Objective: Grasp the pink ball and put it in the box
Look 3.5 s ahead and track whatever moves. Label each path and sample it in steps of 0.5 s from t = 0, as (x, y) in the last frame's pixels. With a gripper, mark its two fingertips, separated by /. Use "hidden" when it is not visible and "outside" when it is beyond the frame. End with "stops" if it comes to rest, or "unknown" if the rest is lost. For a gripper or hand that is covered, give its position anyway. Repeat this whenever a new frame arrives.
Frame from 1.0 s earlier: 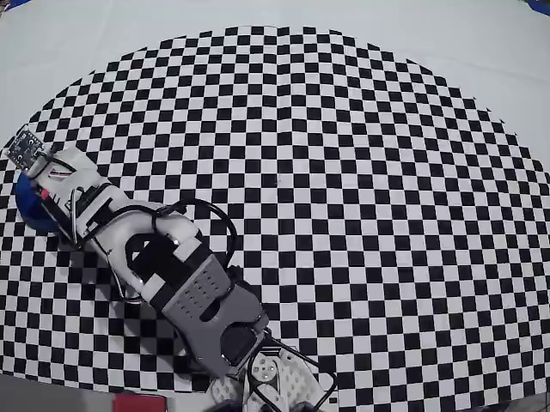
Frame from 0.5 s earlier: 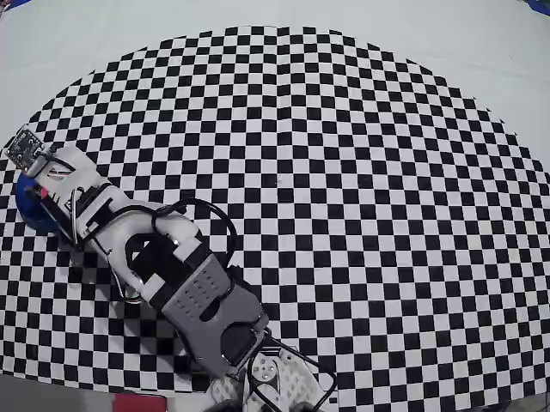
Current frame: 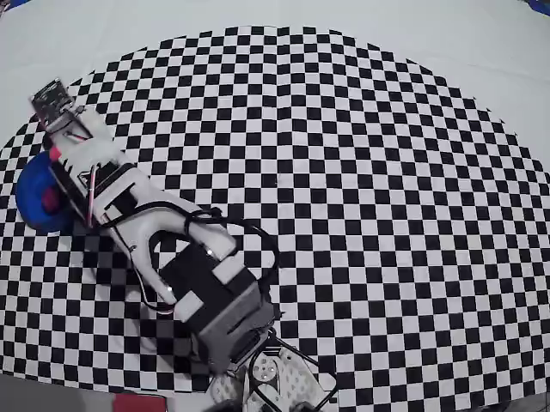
gripper: (54, 86)/(54, 86) (154, 34)/(154, 34) (231, 92)/(231, 92) (264, 164)/(264, 163) (270, 180)/(270, 180) (270, 185)/(270, 185) stops

